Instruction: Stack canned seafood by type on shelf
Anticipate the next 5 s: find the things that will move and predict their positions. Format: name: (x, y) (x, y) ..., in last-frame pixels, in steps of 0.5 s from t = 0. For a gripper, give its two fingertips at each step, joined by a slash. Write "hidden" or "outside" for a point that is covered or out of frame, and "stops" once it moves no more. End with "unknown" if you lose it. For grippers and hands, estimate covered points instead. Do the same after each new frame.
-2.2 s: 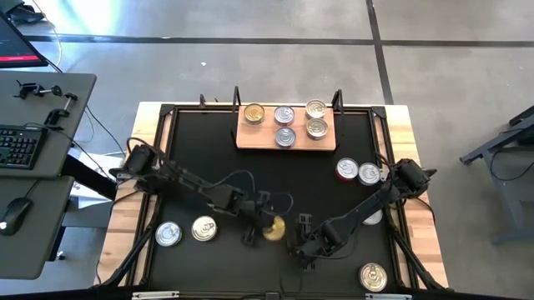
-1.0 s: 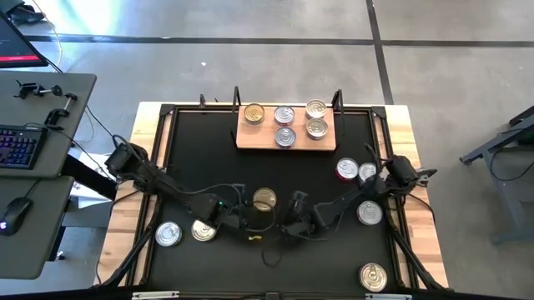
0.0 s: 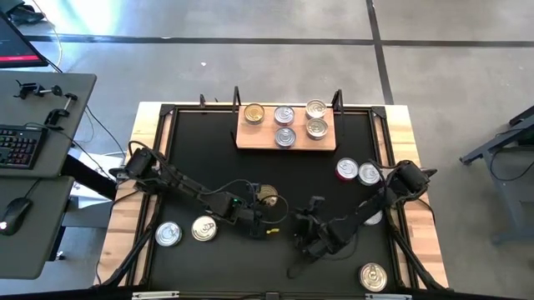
gold can: (267, 196) (262, 201) (263, 201) (264, 200) (261, 177) (257, 153) (255, 139) (252, 138) stops
left gripper: (259, 187)/(273, 206) (253, 194)/(270, 209) (254, 194)/(271, 209) (250, 193)/(269, 217) (236, 194)/(245, 213) (221, 194)/(221, 210) (214, 193)/(207, 208) (215, 195)/(208, 208) (217, 195)/(209, 208) stops
right gripper: (295, 208)/(291, 228) (270, 196)/(263, 218) (266, 191)/(261, 213) (265, 189)/(264, 212) (262, 166)/(261, 188) (259, 143)/(257, 164) (257, 129)/(255, 150) (255, 127)/(251, 150) (255, 125)/(249, 152) (258, 123)/(249, 152) (258, 161)/(251, 186)

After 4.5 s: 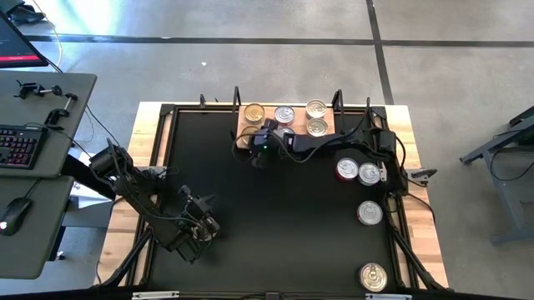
red can with silver lid: (346, 169) (346, 169) (346, 169) (346, 169) (346, 169) (346, 168) (328, 177) (301, 195) (291, 203) stops
left gripper: (218, 195)/(210, 208) (218, 199)/(211, 211) (225, 204)/(218, 215) (233, 225)/(230, 235) (249, 225)/(246, 235) (258, 220)/(254, 228) (264, 220)/(260, 229) (270, 218)/(267, 230) (277, 213)/(274, 228) (284, 206)/(280, 224) (292, 199)/(286, 219)
right gripper: (258, 123)/(249, 152) (258, 161)/(251, 186) (280, 186)/(274, 209) (297, 202)/(291, 222) (318, 192)/(313, 212) (345, 161)/(336, 182) (333, 173)/(325, 193) (312, 201)/(307, 220) (303, 212)/(298, 231) (301, 212)/(296, 232) (300, 212)/(294, 232)

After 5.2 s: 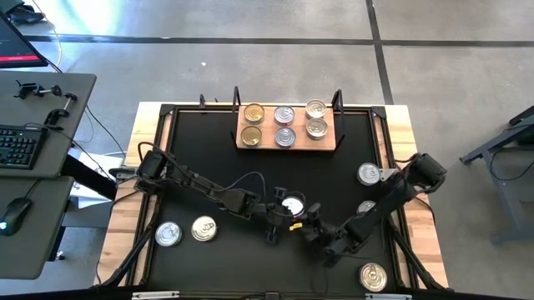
red can with silver lid: (292, 207) (292, 212) (297, 210) (300, 179) (287, 122) (285, 116) (285, 114) stops
left gripper: (295, 196)/(288, 217) (296, 199)/(288, 223) (287, 201)/(282, 226) (262, 194)/(262, 211) (239, 174)/(236, 178) (234, 168)/(233, 172) (233, 166)/(233, 170) (233, 167)/(233, 171) (234, 169)/(234, 173) (236, 172)/(236, 176) (236, 175)/(236, 179)
right gripper: (300, 212)/(293, 232) (296, 208)/(288, 228) (303, 201)/(293, 221) (305, 171)/(298, 191) (289, 112)/(285, 133) (288, 106)/(283, 127) (288, 104)/(283, 126) (288, 103)/(282, 128) (308, 128)/(301, 153) (341, 179)/(335, 200) (349, 207)/(346, 228)

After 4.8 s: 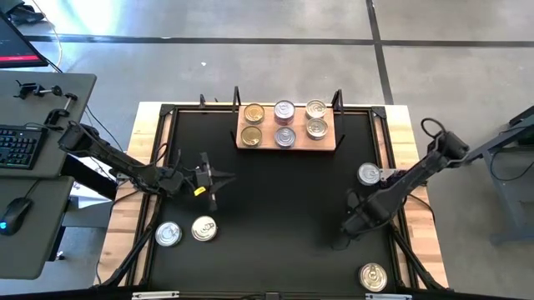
can with pale gold lid: (372, 277) hidden hidden hidden (285, 206) (282, 203) (278, 204) (277, 201) (278, 195) (279, 188) (280, 183)
left gripper: (236, 174)/(236, 178) (237, 177)/(237, 181) (238, 180)/(238, 184) (240, 184)/(240, 188) (244, 193)/(244, 196) (256, 194)/(254, 205) (264, 182)/(257, 200) (270, 177)/(261, 197) (274, 176)/(266, 197) (278, 175)/(272, 197) (283, 172)/(274, 194)
right gripper: (347, 197)/(342, 218) (353, 222)/(353, 243) (359, 246)/(364, 267) (355, 257)/(362, 278) (313, 215)/(310, 236) (304, 200)/(298, 218) (297, 198)/(292, 215) (294, 198)/(289, 213) (294, 199)/(289, 213) stops

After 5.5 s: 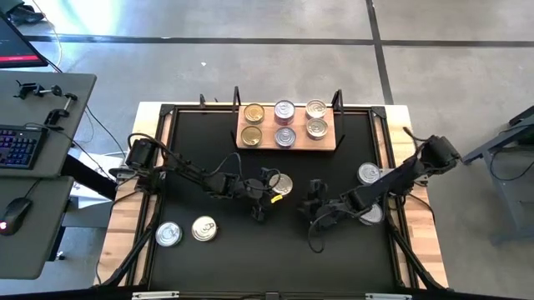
can with pale gold lid: (281, 185) (286, 191) (288, 190) (298, 163) (310, 128) hidden (313, 112) stops
left gripper: (285, 173)/(275, 195) (288, 178)/(281, 202) (289, 177)/(282, 203) (275, 181)/(271, 206) (257, 186)/(257, 209) (252, 197)/(249, 218) (253, 197)/(250, 217) (254, 197)/(251, 217) (257, 197)/(252, 216) (262, 198)/(256, 211) (264, 198)/(257, 209)
right gripper: (299, 198)/(296, 212) (294, 185)/(288, 206) (292, 180)/(286, 202) (301, 152)/(296, 174) (313, 119)/(308, 140) (319, 99)/(313, 121) (317, 101)/(311, 122) (317, 101)/(311, 123) (318, 101)/(311, 123) (319, 102)/(311, 120) (313, 104)/(308, 124)

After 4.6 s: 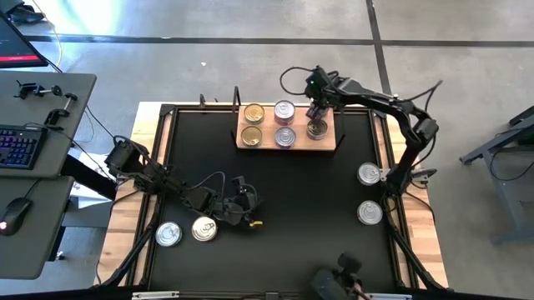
silver can: (369, 174) (369, 174) (369, 174) (369, 174) hidden hidden hidden hidden (337, 193) (308, 196) (290, 197)
left gripper: (263, 198)/(256, 210) (264, 197)/(257, 209) (264, 197)/(257, 209) (264, 197)/(257, 209) (264, 198)/(257, 209) (262, 201)/(257, 208) (259, 200)/(255, 206) (259, 203)/(255, 208) (259, 203)/(255, 208) (259, 210)/(255, 217) (259, 214)/(255, 222)
right gripper: (319, 102)/(310, 119) (312, 104)/(308, 126) (328, 122)/(321, 148) (340, 158)/(335, 180) (344, 166)/(339, 188) (328, 167)/(325, 189) (335, 165)/(330, 186) (343, 170)/(342, 190) (330, 184)/(343, 202) (303, 185)/(317, 202) (287, 186)/(301, 203)

